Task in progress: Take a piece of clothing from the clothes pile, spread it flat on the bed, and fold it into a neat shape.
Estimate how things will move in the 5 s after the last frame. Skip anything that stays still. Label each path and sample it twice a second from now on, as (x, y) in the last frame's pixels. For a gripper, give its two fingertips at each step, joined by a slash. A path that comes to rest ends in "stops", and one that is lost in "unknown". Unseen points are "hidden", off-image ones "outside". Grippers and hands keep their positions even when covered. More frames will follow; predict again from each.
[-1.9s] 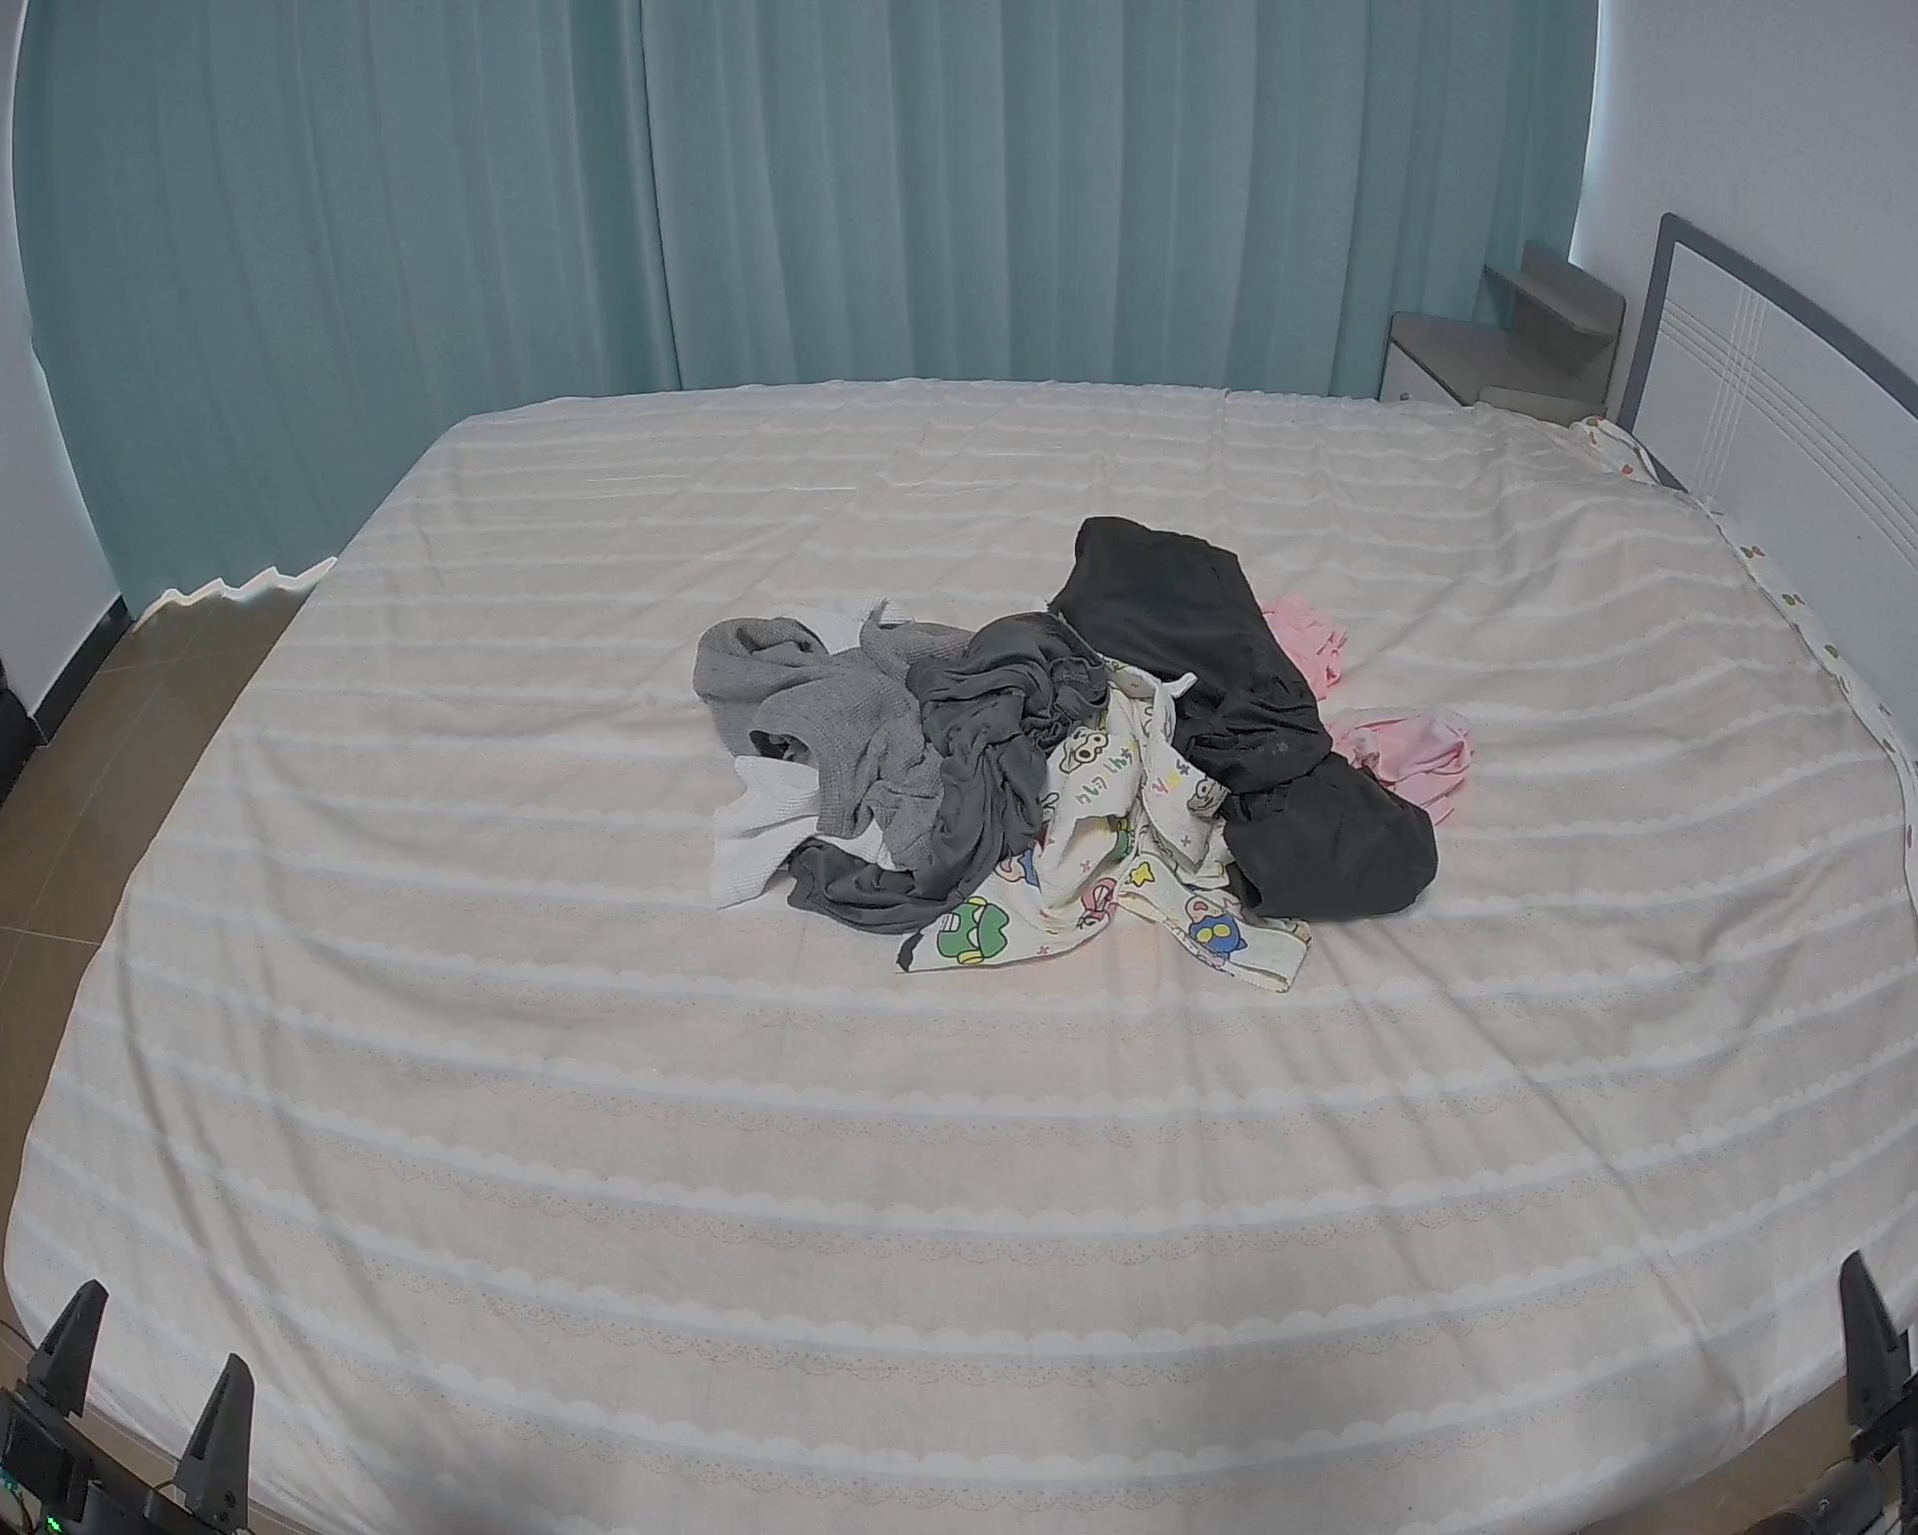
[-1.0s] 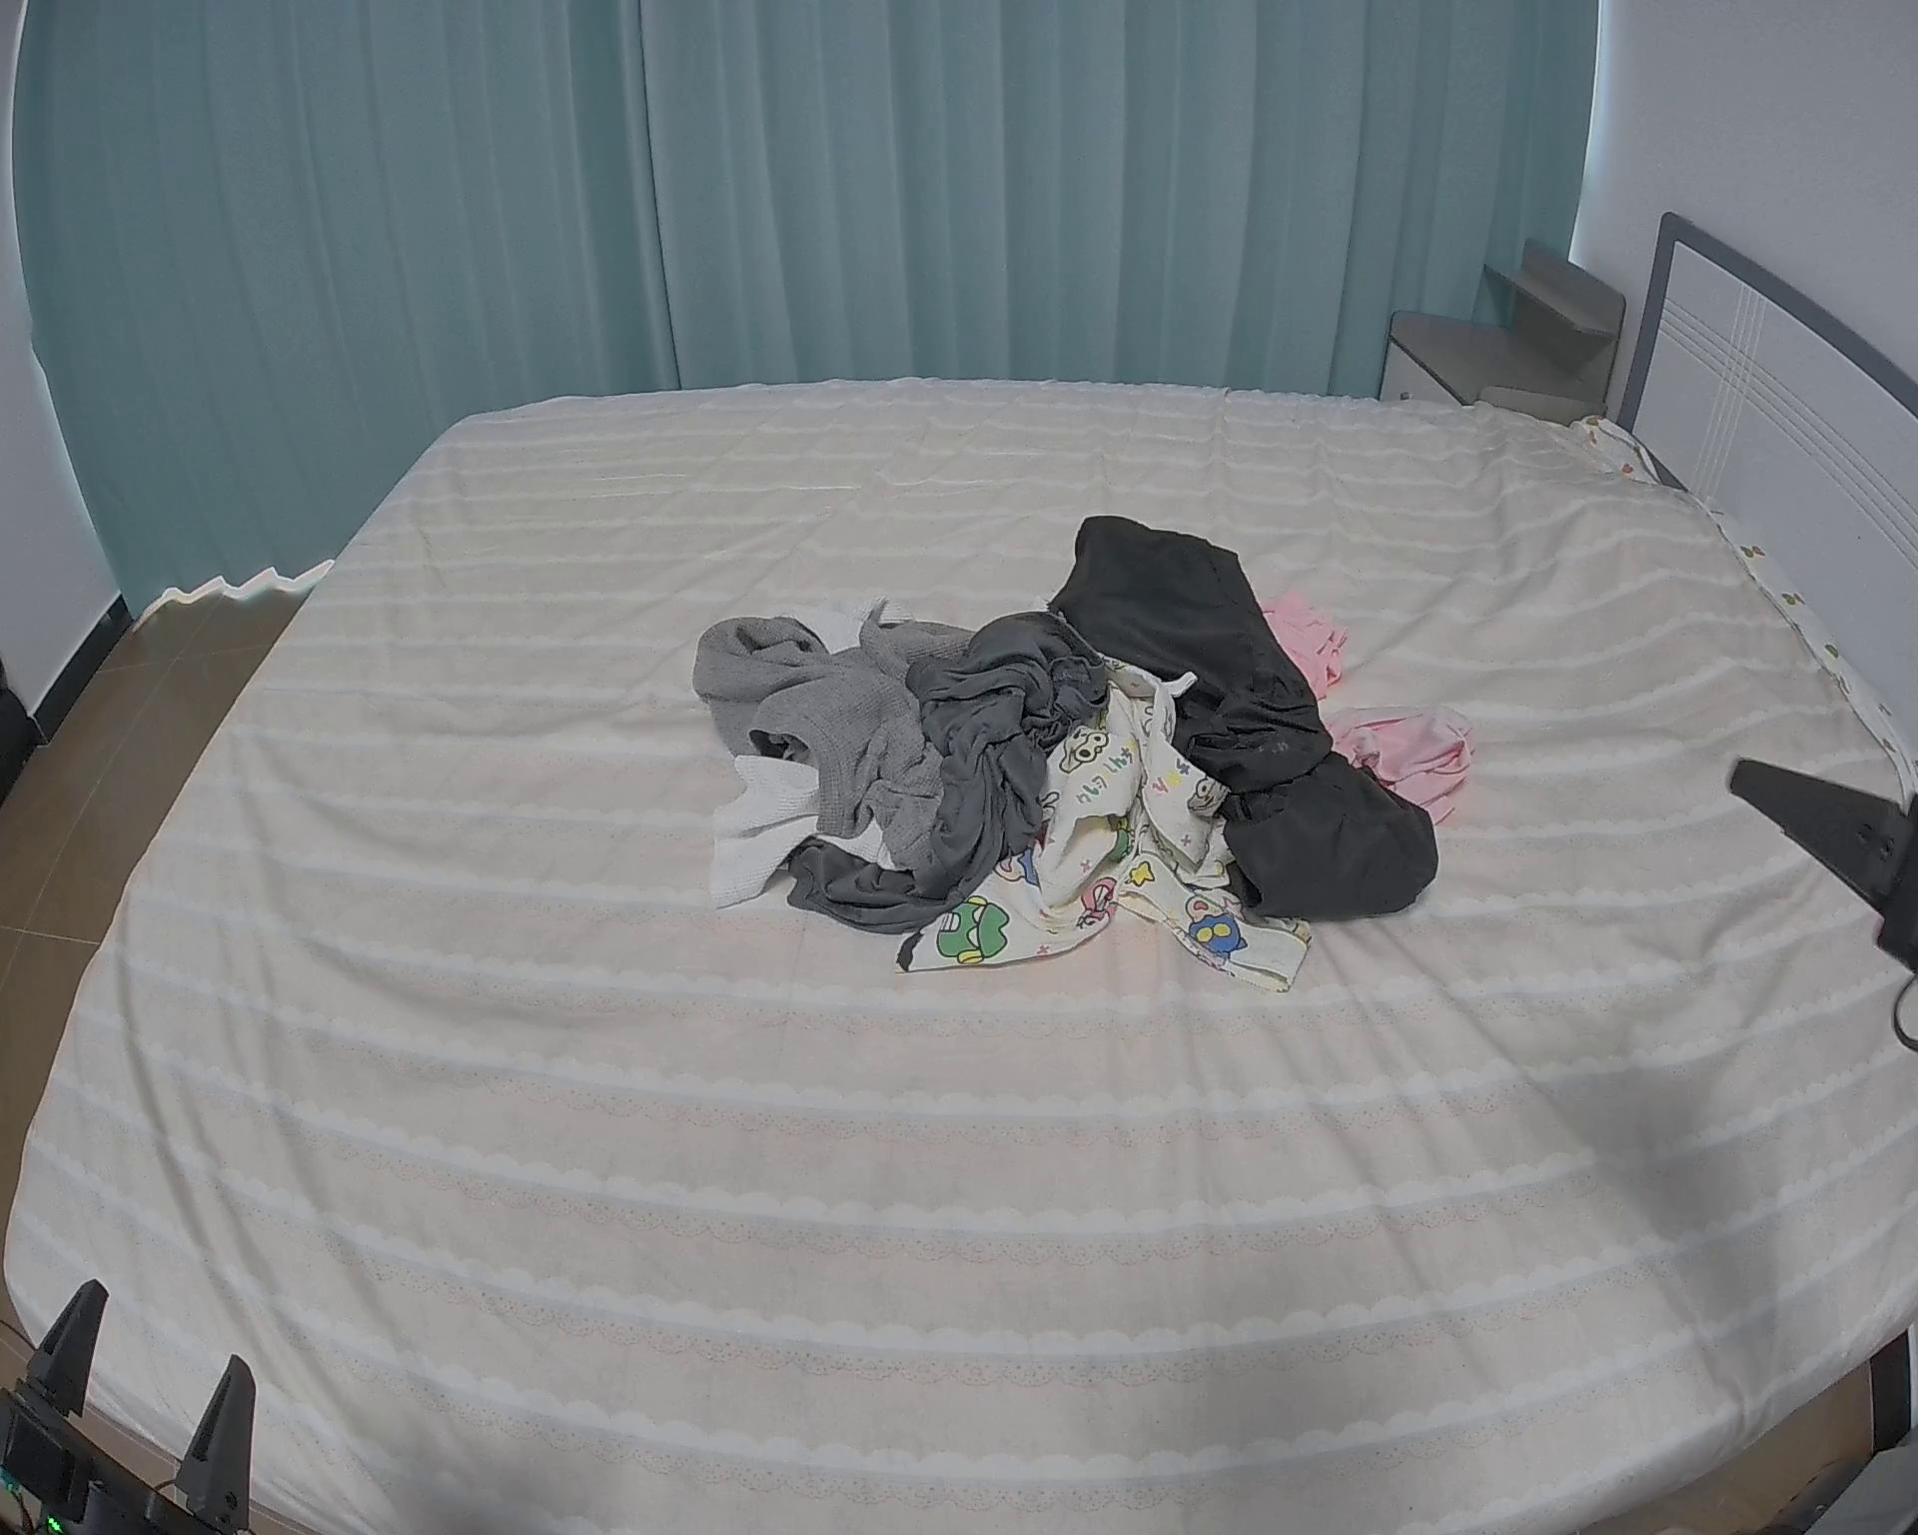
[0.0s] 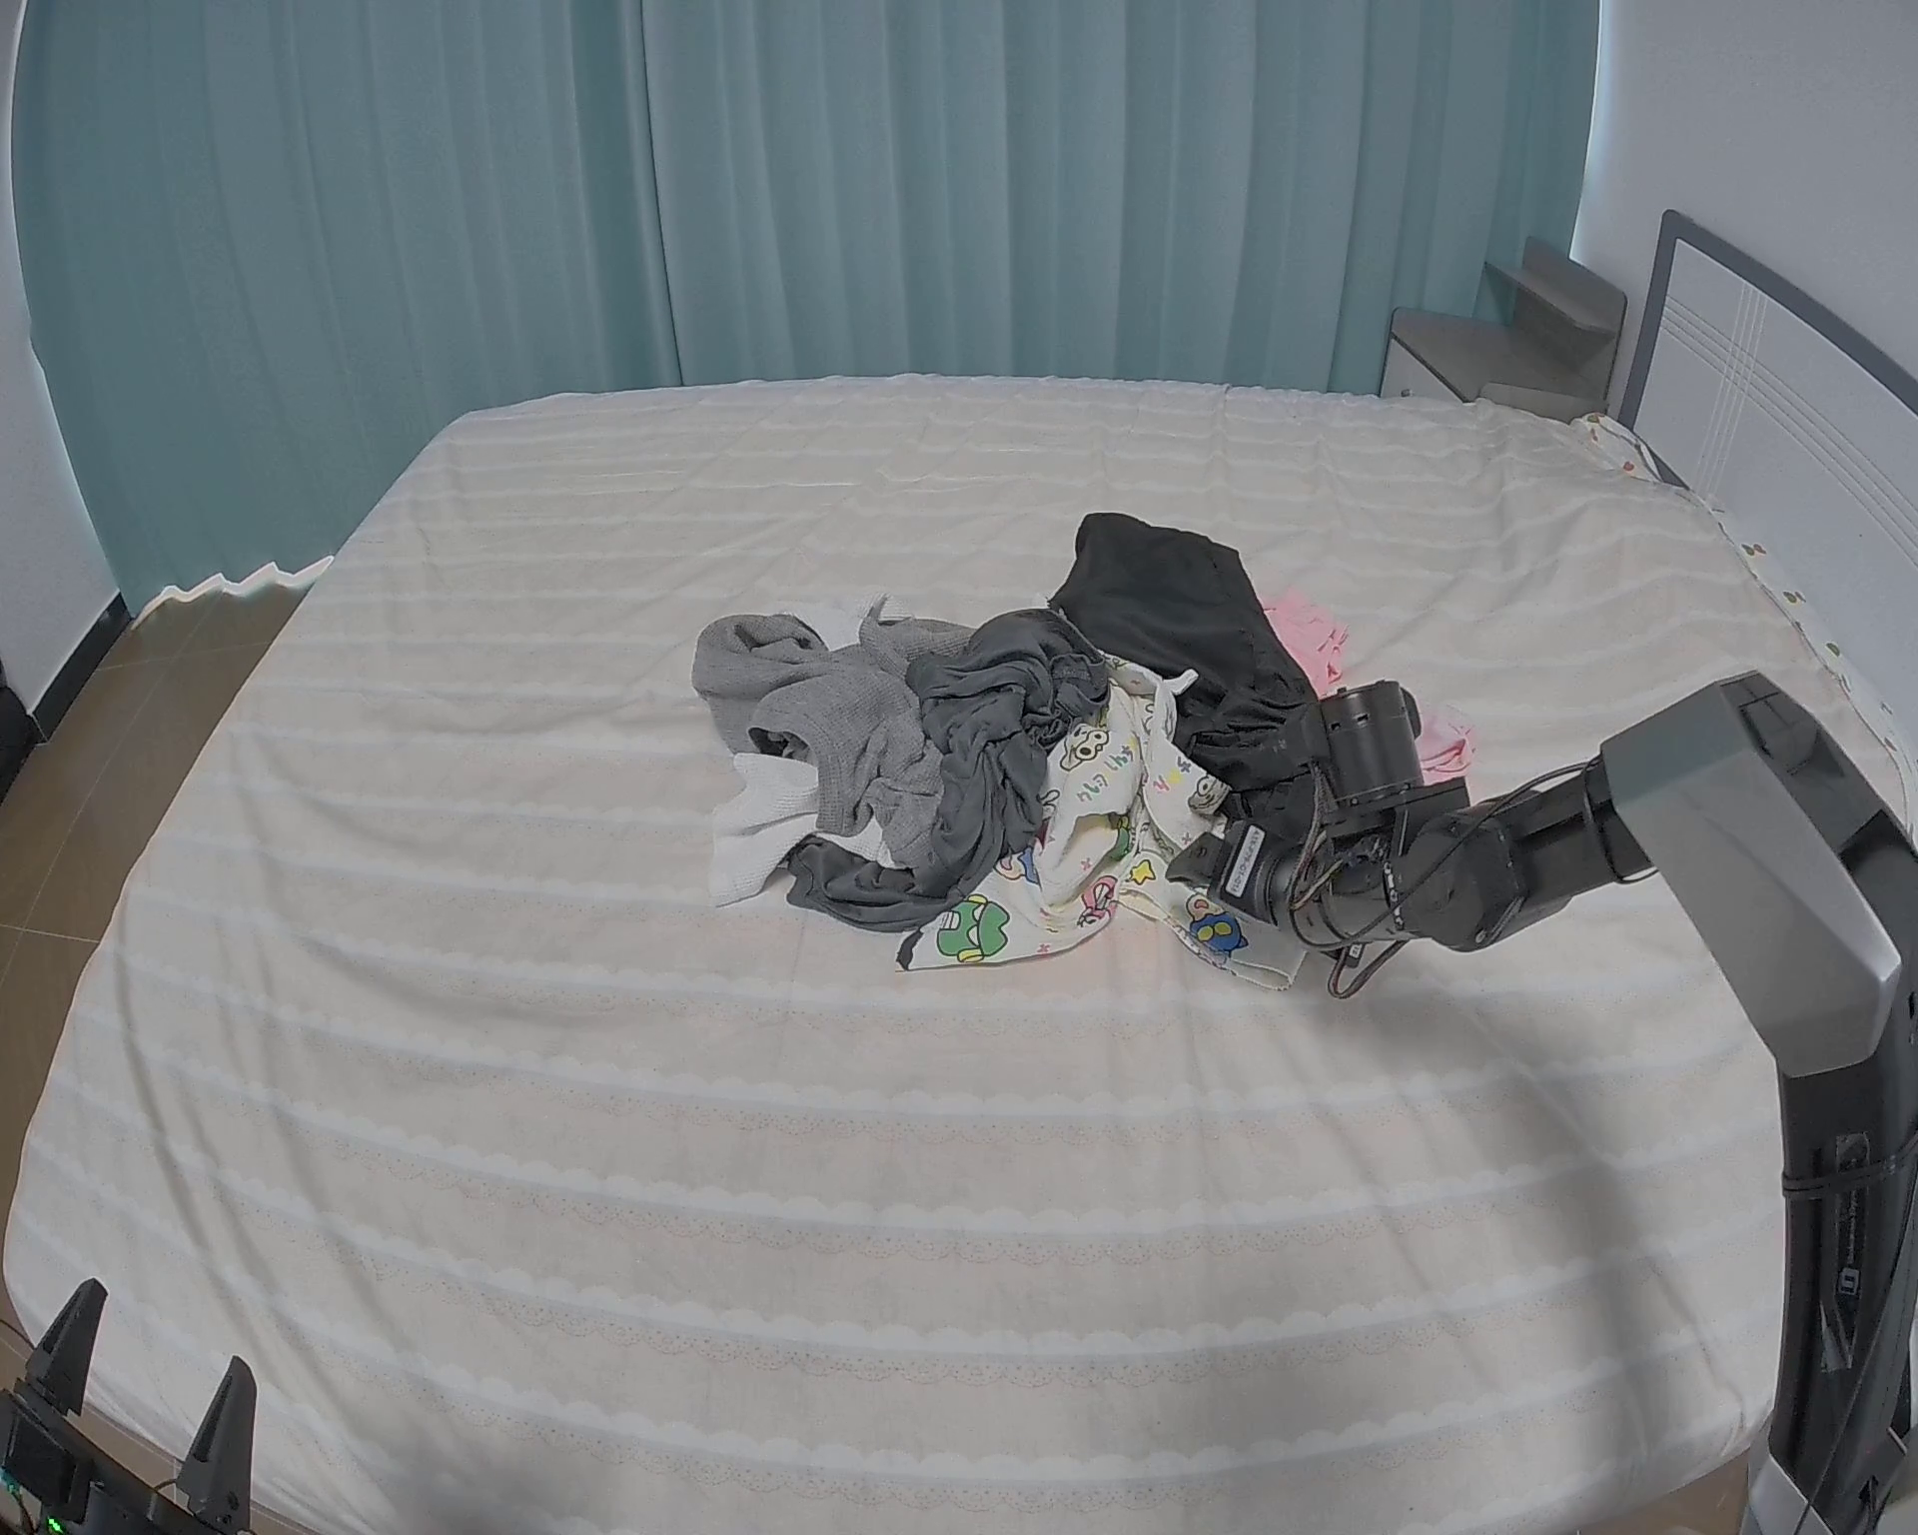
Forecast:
white cartoon-print pajama shirt: (1109, 839) (1109, 839) (1109, 839) (1110, 838) (1111, 835) (1126, 828) (1163, 833) (1231, 853) (1296, 887) (1358, 911) (1372, 880)
robot's left gripper: (101, 1286)/(236, 1360) (101, 1286)/(236, 1360) (101, 1286)/(236, 1360) (101, 1286)/(236, 1360) (101, 1286)/(236, 1360) (101, 1286)/(236, 1360) (101, 1286)/(236, 1359) (75, 1249)/(207, 1341) (128, 1038)/(245, 1220) (580, 980)/(707, 1144) (944, 1093)/(1068, 1216)
robot's right gripper: (1178, 874)/(1289, 932) (1199, 906)/(1309, 958) (1203, 909)/(1314, 958) (1198, 925)/(1218, 934) (1222, 944)/(1228, 947) (1239, 968)/(1245, 970) (1321, 927)/(1327, 930) (1533, 823)/(1537, 825) (1673, 718)/(1673, 720) (1747, 613)/(1743, 615) (1613, 163)/(1610, 174)

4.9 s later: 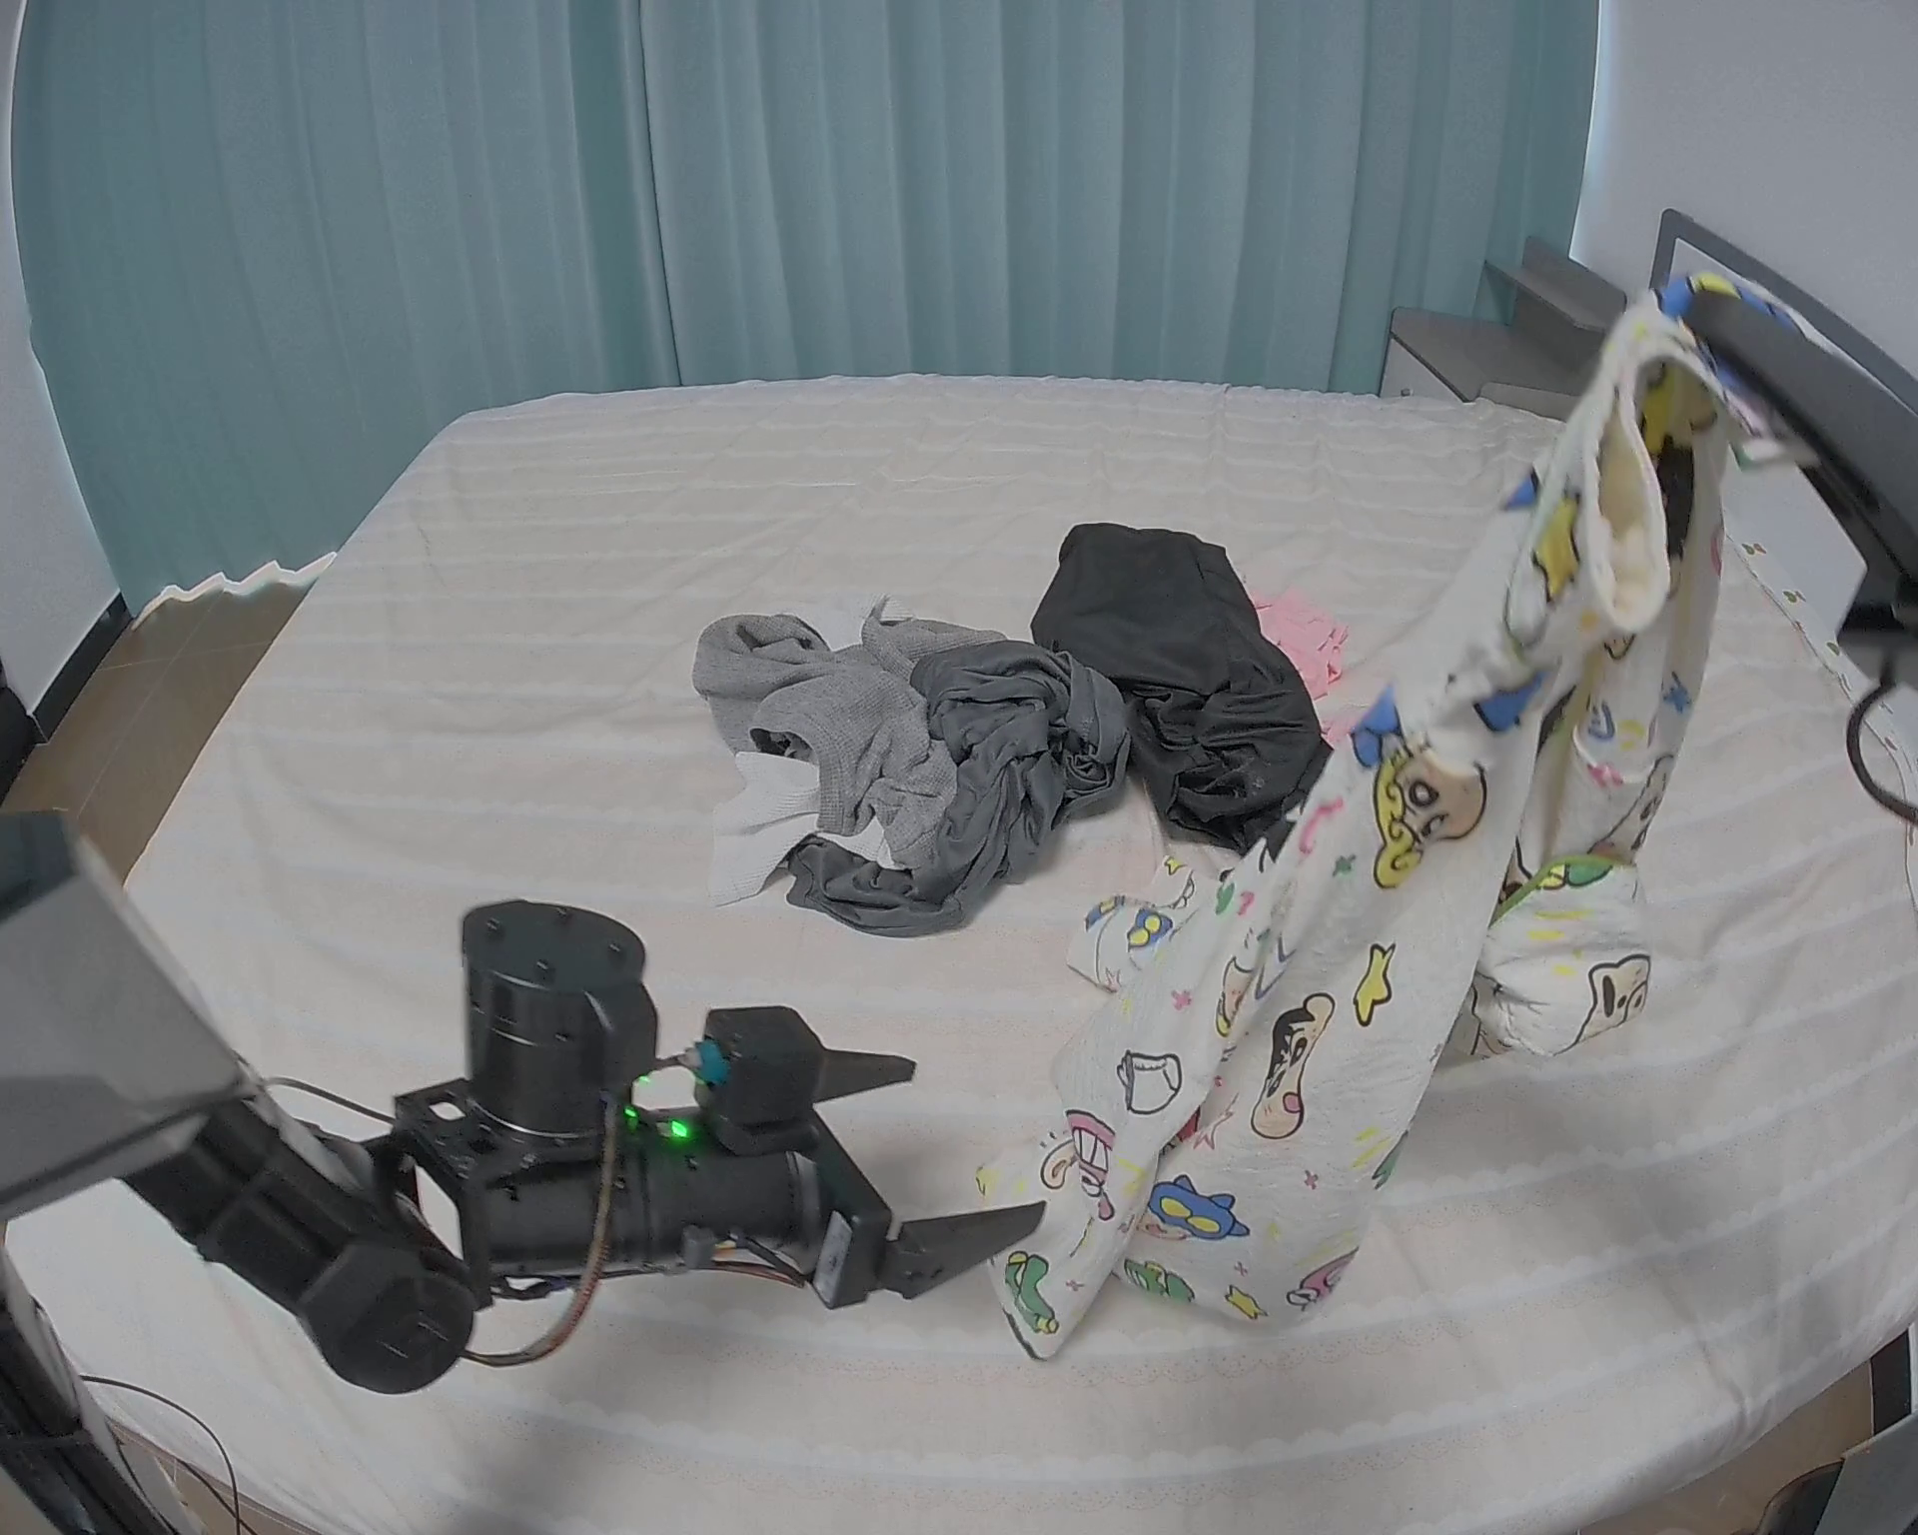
white cartoon-print pajama shirt: (1394, 899) (1284, 803) (1239, 773) (1240, 776) (1244, 777) (1241, 785) (1231, 793) (1218, 799) (1213, 844) (1188, 866) (1102, 746)
robot's left gripper: (905, 1067)/(1030, 1199) (975, 1177)/(1092, 1288) (896, 1199)/(1005, 1328) (921, 1156)/(1046, 1277) (894, 1120)/(1020, 1228) (818, 1088)/(933, 1180) (877, 1067)/(980, 1155) (988, 1100)/(1079, 1170) (1009, 1154)/(1013, 1157) (780, 960)/(785, 963) (530, 650)/(536, 649)
robot's right gripper: (1696, 282)/(1692, 290) (1283, 50)/(1287, 63) (1298, 120)/(1302, 131) (1307, 111)/(1311, 122) (1328, 101)/(1332, 112) (1350, 137)/(1353, 148) (1336, 154)/(1340, 164) (1269, 157)/(1274, 168) (1314, 204)/(1319, 214) (1580, 320)/(1583, 327) (1686, 272)/(1689, 279)

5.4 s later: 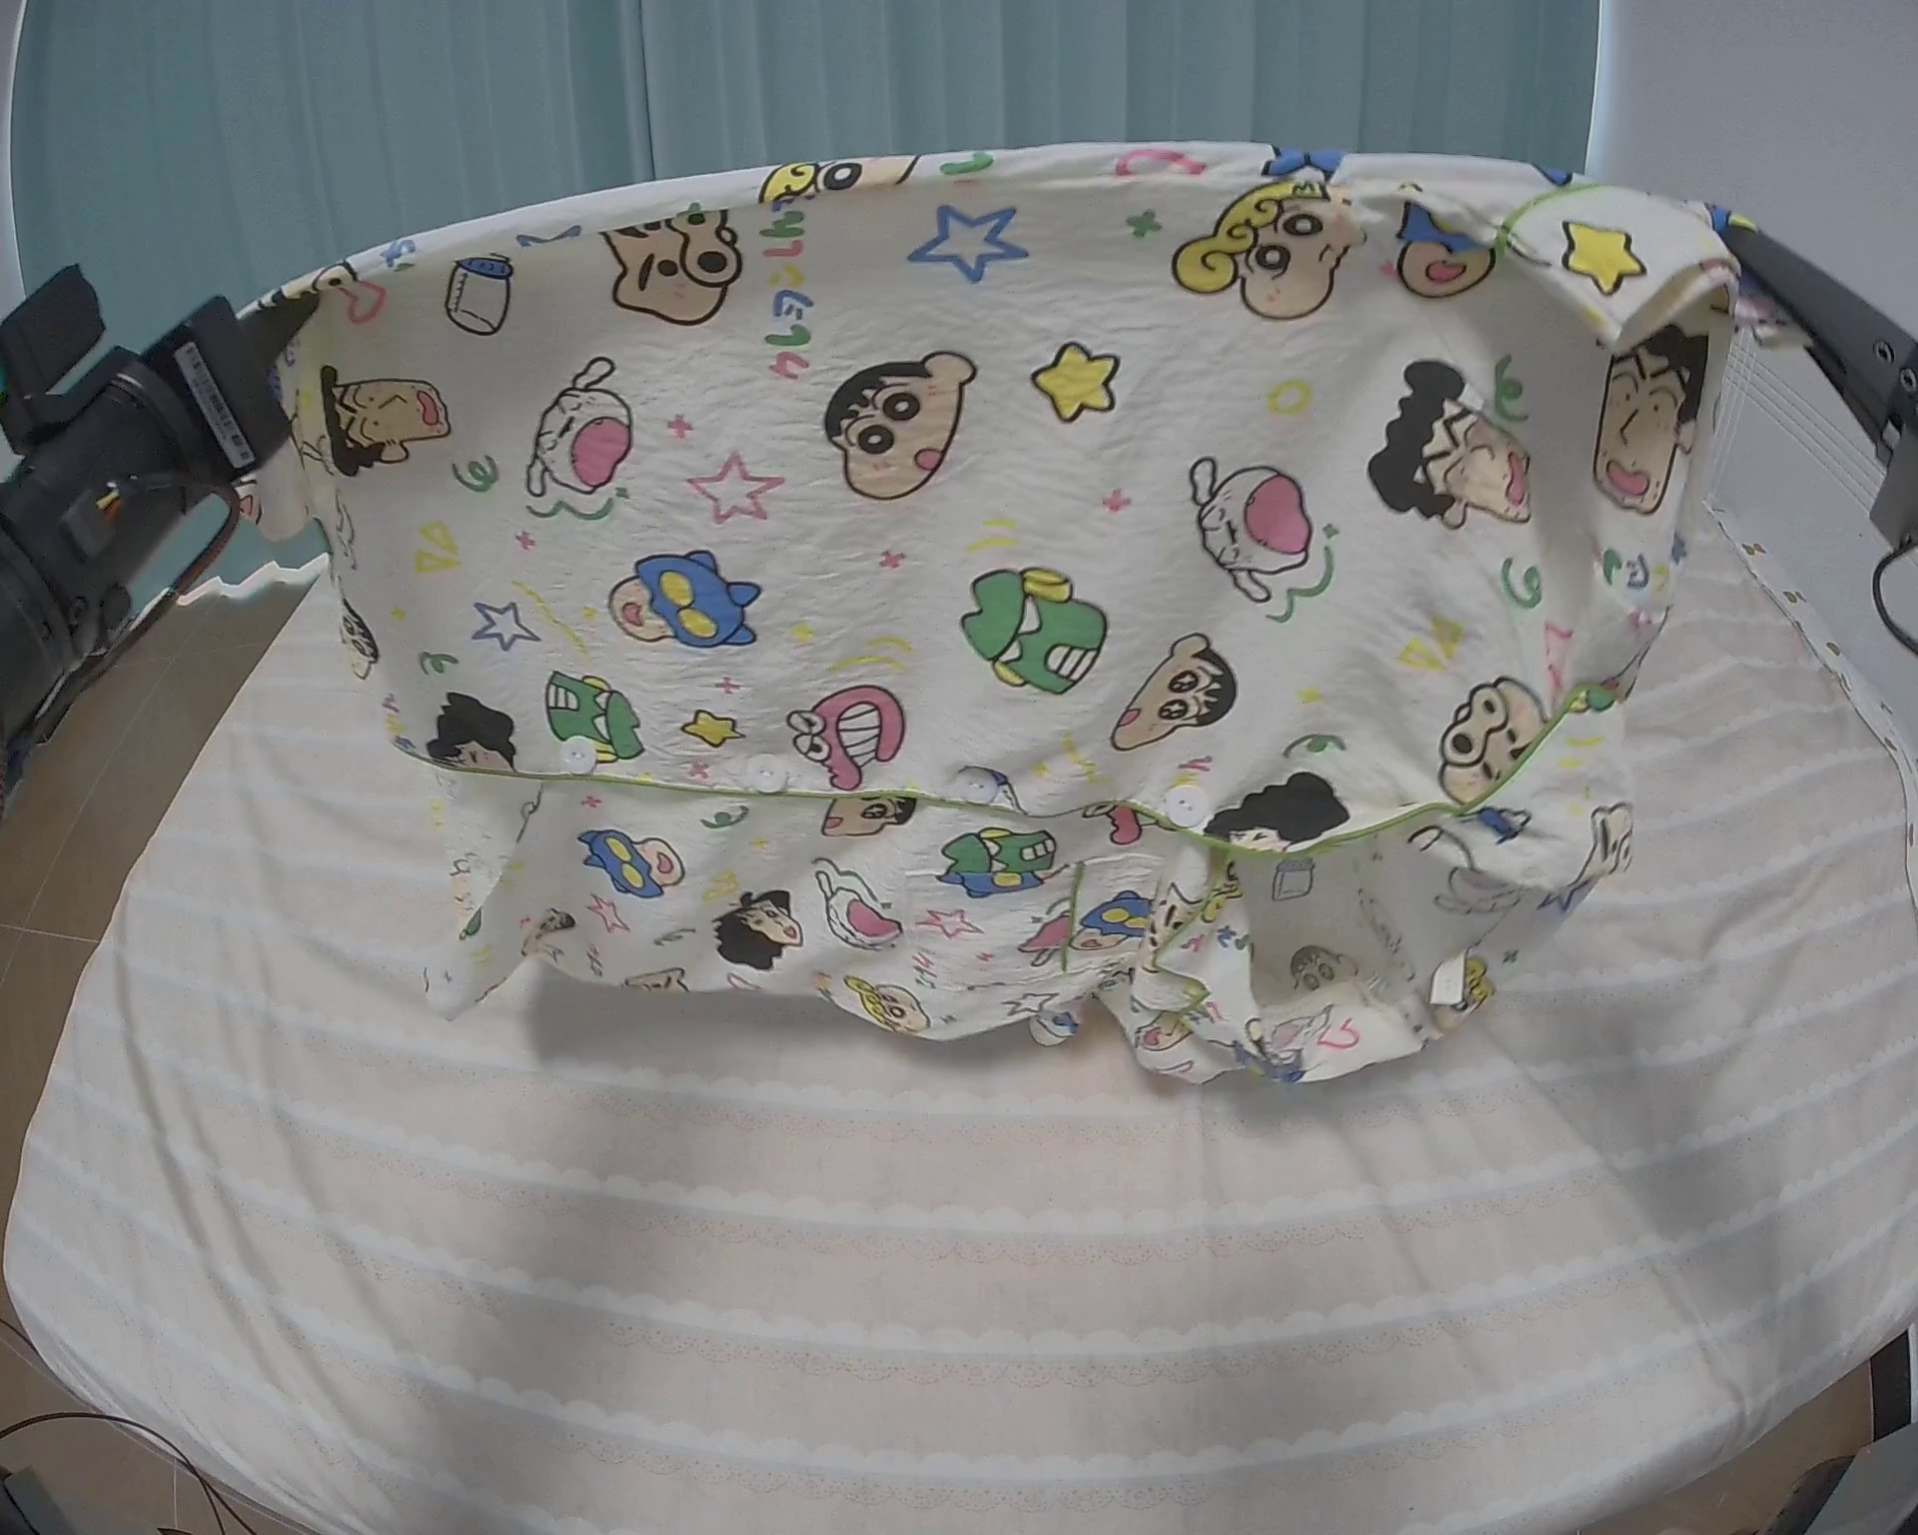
white cartoon-print pajama shirt: (1013, 594) (1004, 627) (1004, 690) (993, 716) (983, 743) (975, 762) (980, 731) (981, 713) (985, 732) (1000, 710) (974, 845)
robot's left gripper: (295, 299)/(301, 295) (157, 424)/(162, 421) (135, 501)/(140, 498) (127, 487)/(132, 484) (117, 467)/(122, 464) (109, 465)/(114, 461) (101, 465)/(106, 462) (80, 455)/(85, 452) (57, 504)/(62, 501) outside/(2, 542) (27, 596)/(31, 594)
robot's right gripper: (1731, 236)/(1732, 244) (1818, 174)/(1817, 182) (1853, 126)/(1850, 133) (1838, 217)/(1834, 225) (1819, 275)/(1816, 282) (1819, 268)/(1815, 275) (1846, 195)/(1841, 203) (1850, 109)/(1843, 116) (1887, 205)/(1878, 211) outside outside

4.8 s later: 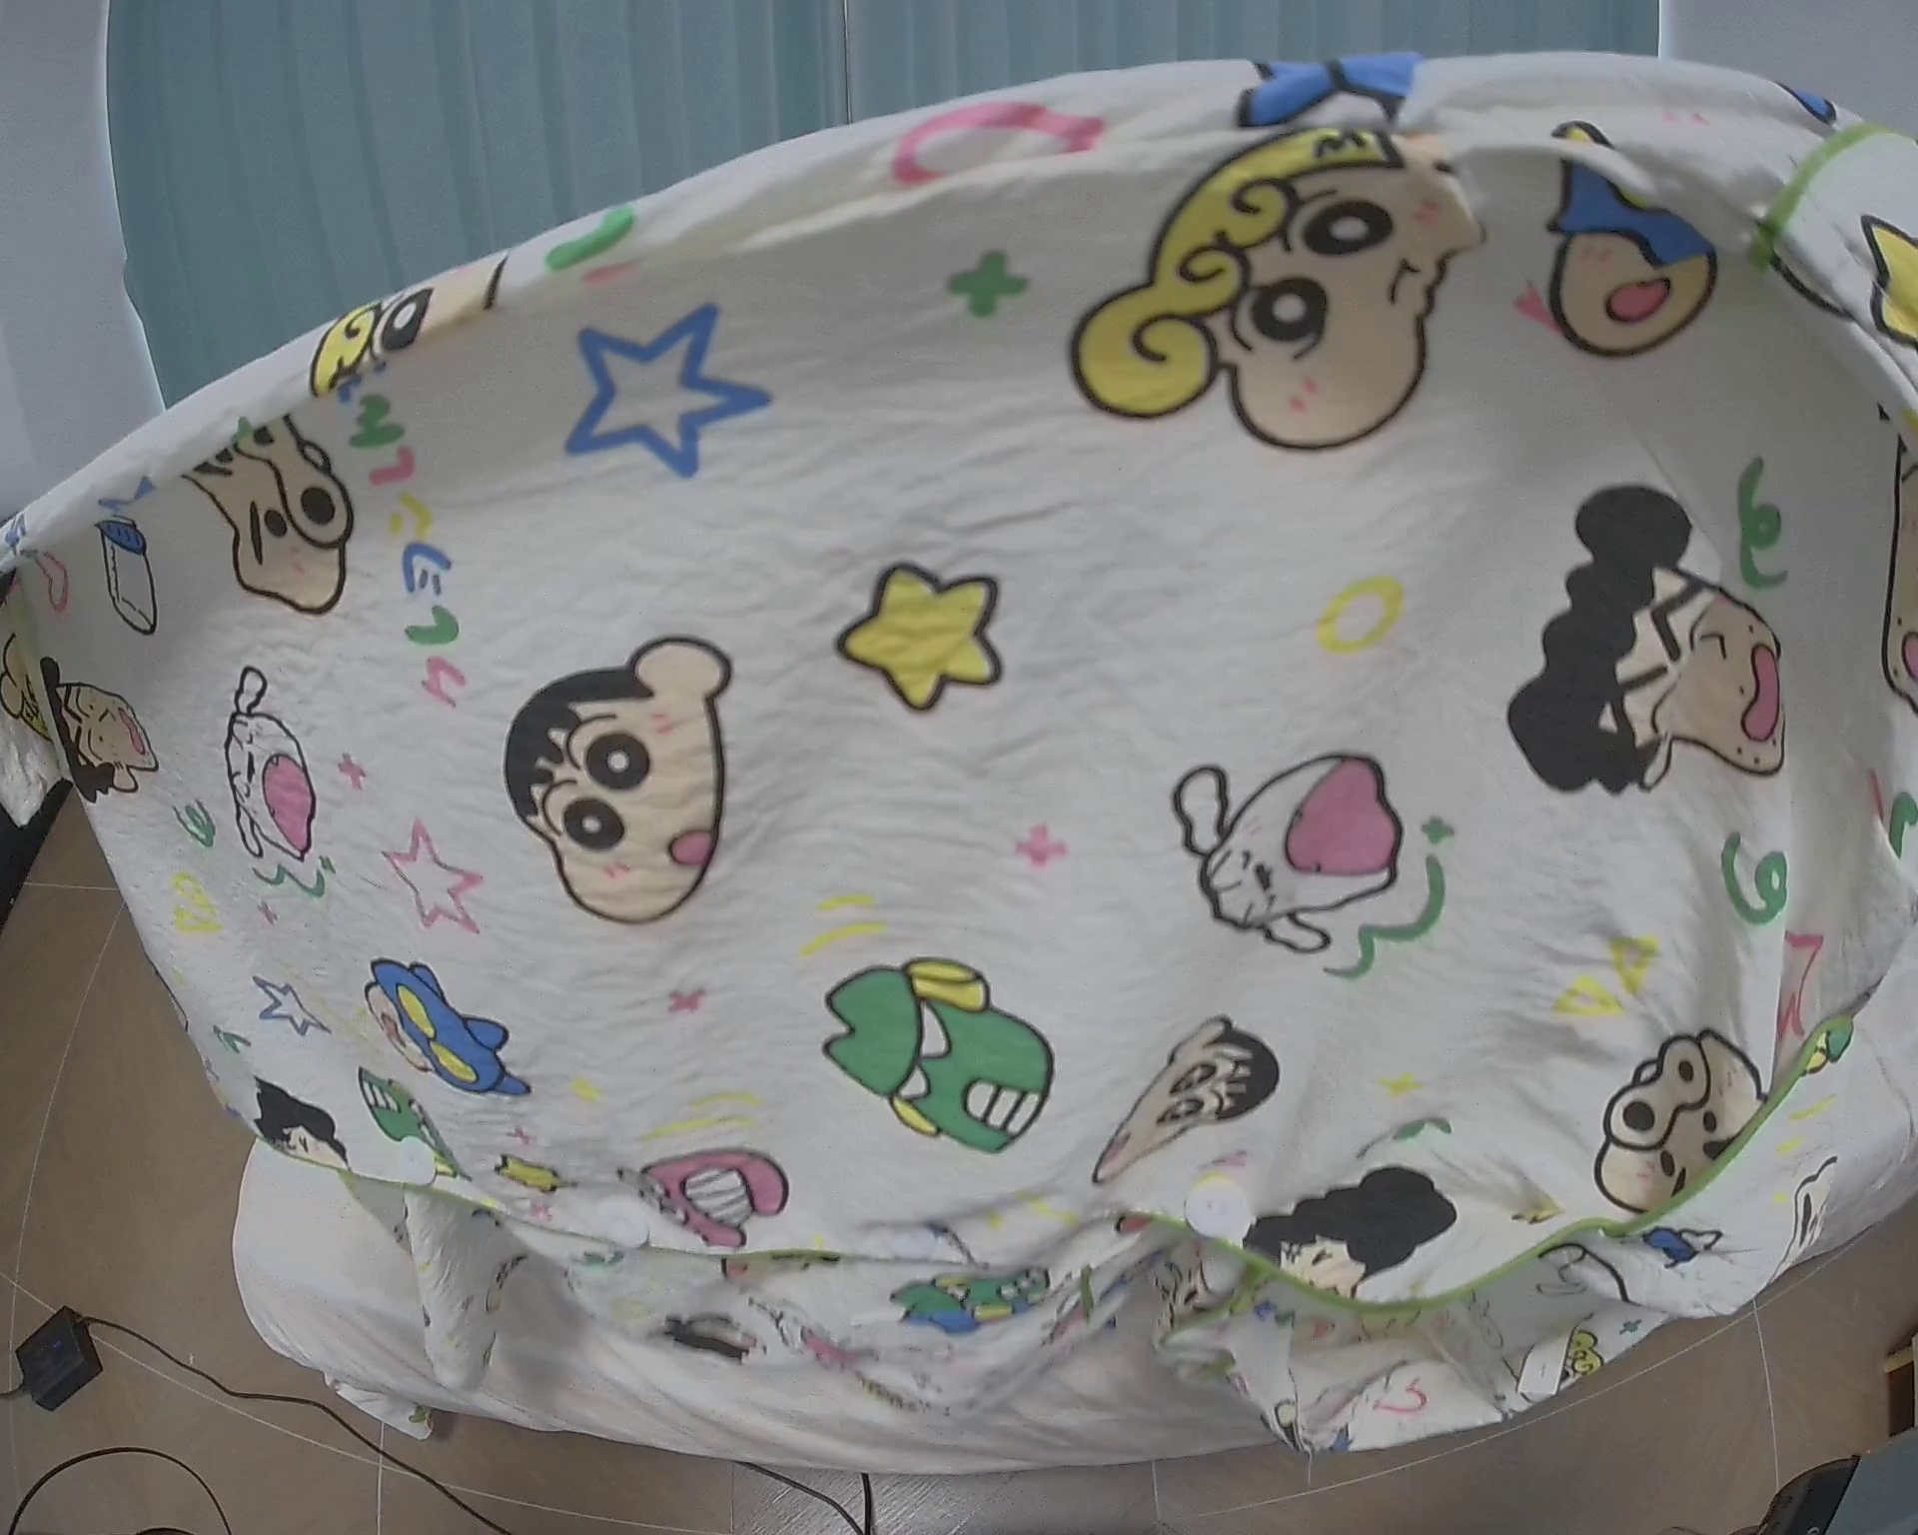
white cartoon-print pajama shirt: (1004, 750) (929, 989) (914, 1049) (914, 1094) (907, 1117) (899, 1169) stops
robot's left gripper: outside/(3, 559) (106, 668)/(111, 666) (247, 709)/(253, 708) (370, 726)/(376, 725) (479, 740)/(485, 739) (464, 769)/(582, 737) (400, 772)/(511, 729) (331, 873)/(441, 814) (225, 1001)/(315, 919) (185, 1039)/(239, 946) (267, 1085)/(347, 1001)
robot's right gripper: outside (1774, 412)/(1769, 417) (1585, 552)/(1586, 555) (1458, 615)/(1462, 617) (1331, 650)/(1336, 652) (1207, 646)/(1292, 683) (1274, 659)/(1365, 723) (1367, 842)/(1451, 899) (1433, 980)/(1507, 1026) (1438, 1074)/(1510, 1105) (1426, 1079)/(1506, 1109)

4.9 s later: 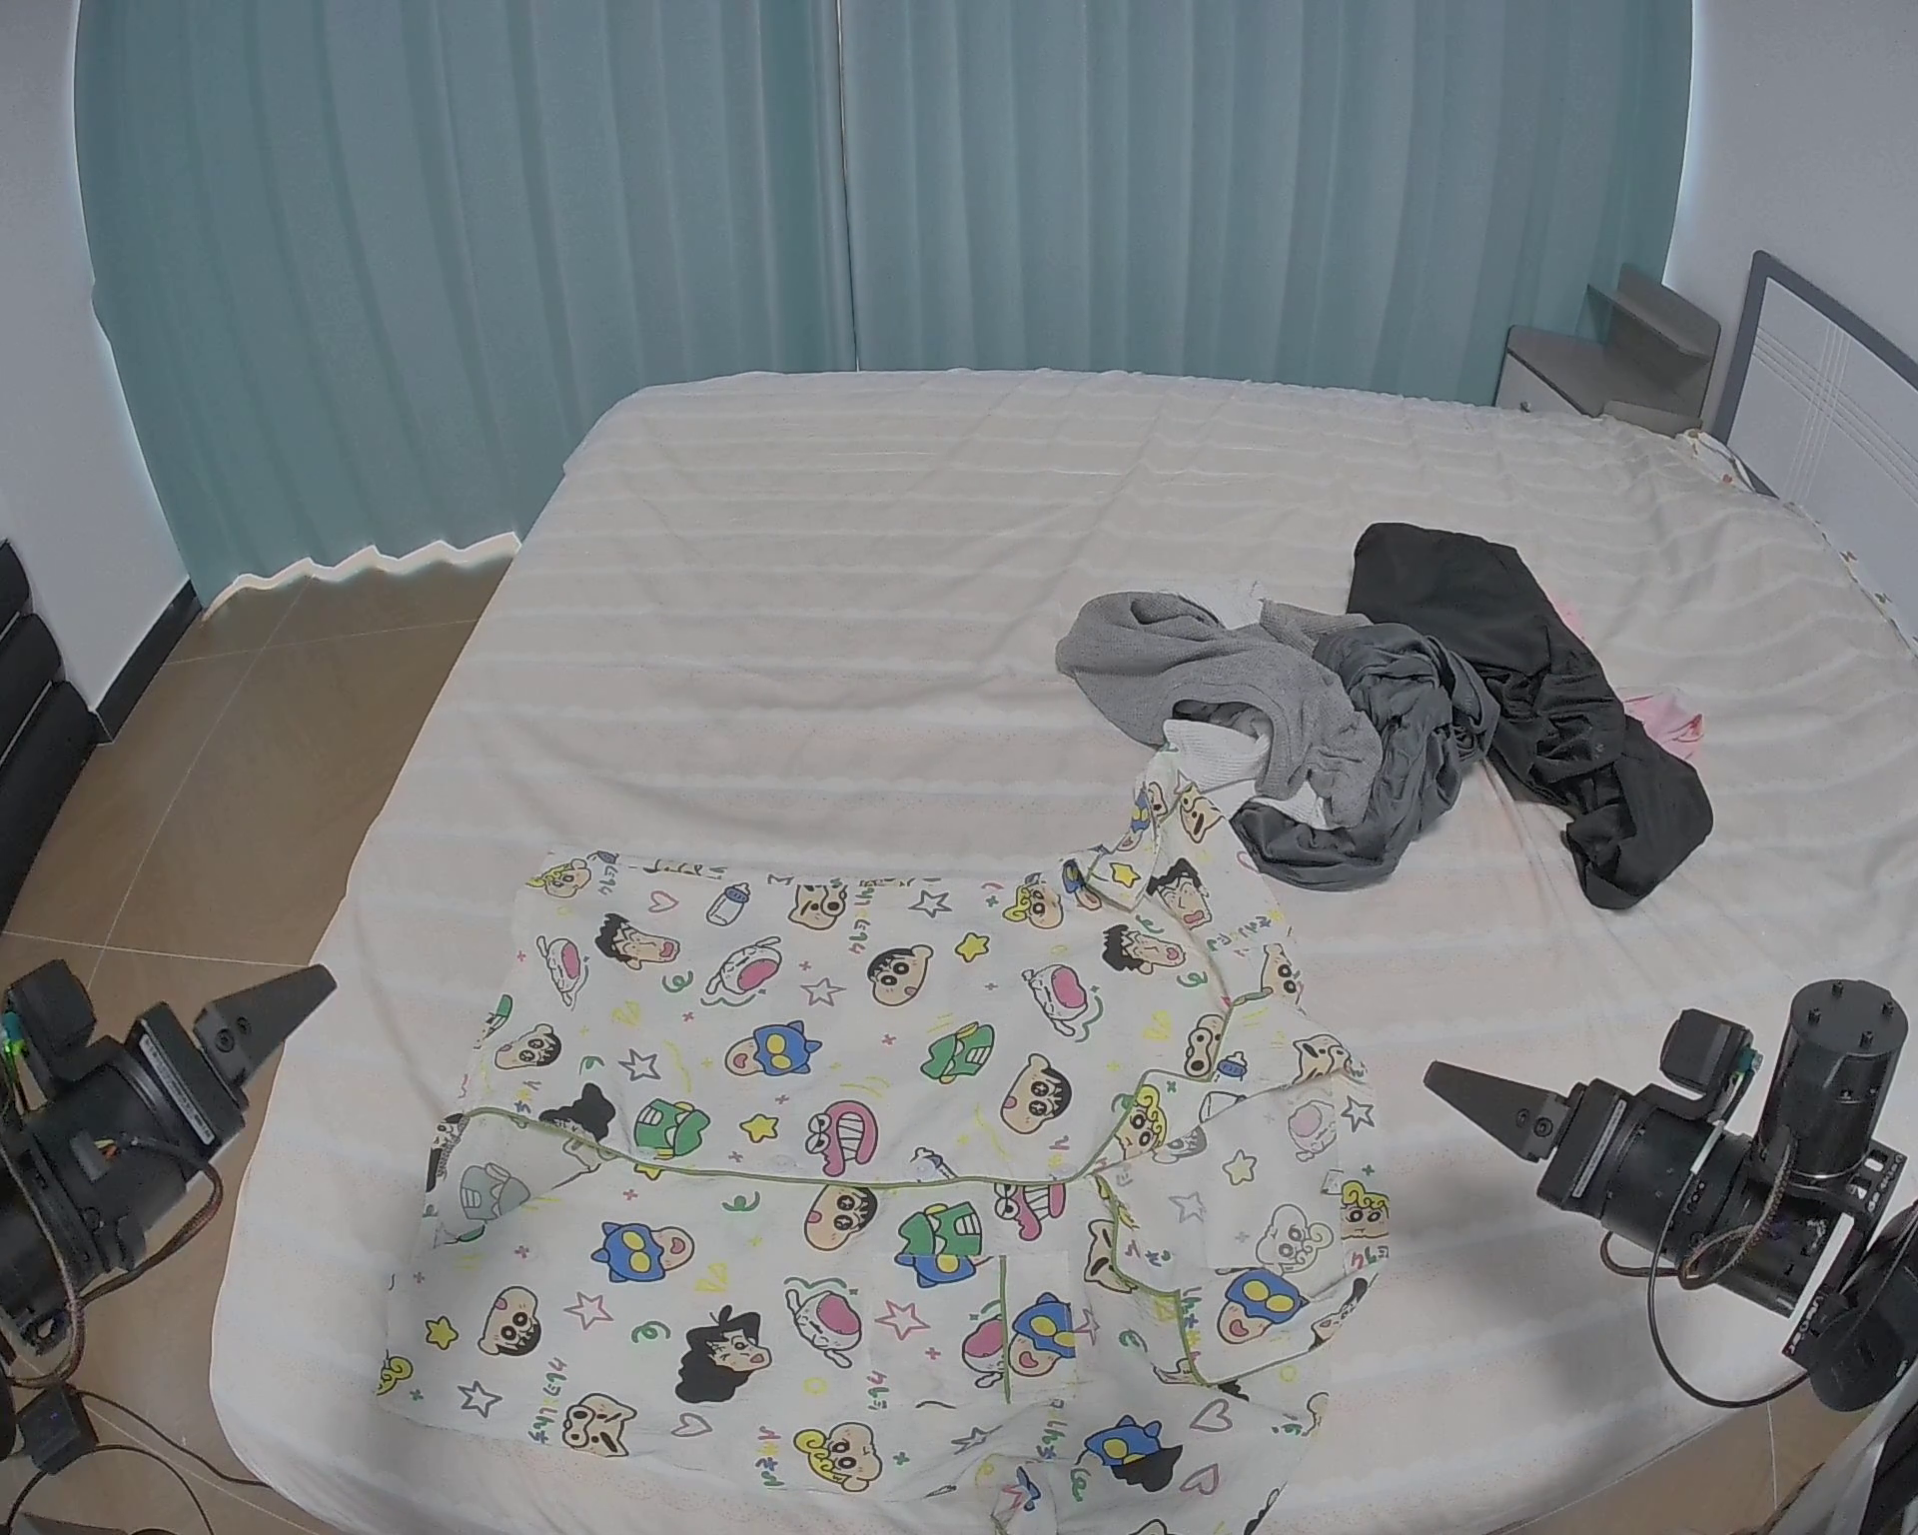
white cartoon-print pajama shirt: (899, 1175) (899, 1175) (899, 1175) (899, 1175) (902, 1175) (918, 1174) (940, 1169) (961, 1164) (965, 1151) (958, 1060) (953, 998)
robot's left gripper: (244, 1062)/(318, 977) (334, 1128)/(414, 1042) (326, 1212)/(398, 1125) (333, 1247)/(395, 1151) (338, 1261)/(399, 1165) (339, 1263)/(399, 1167) (338, 1263)/(399, 1167) (339, 1264)/(400, 1169) (336, 1261)/(397, 1167) (334, 1261)/(394, 1167) (345, 1275)/(408, 1186)
robot's right gripper: (1437, 1072)/(1515, 1105) (1370, 1122)/(1461, 1137) (1320, 1156)/(1423, 1178) (1329, 1141)/(1422, 1178) (1349, 1154)/(1362, 1160) (1427, 1101)/(1430, 1103) (1469, 1068)/(1472, 1070) (1460, 1062)/(1497, 1092) (1427, 1125)/(1507, 1171) (1314, 1193)/(1413, 1212) (1217, 1315)/(1334, 1306)

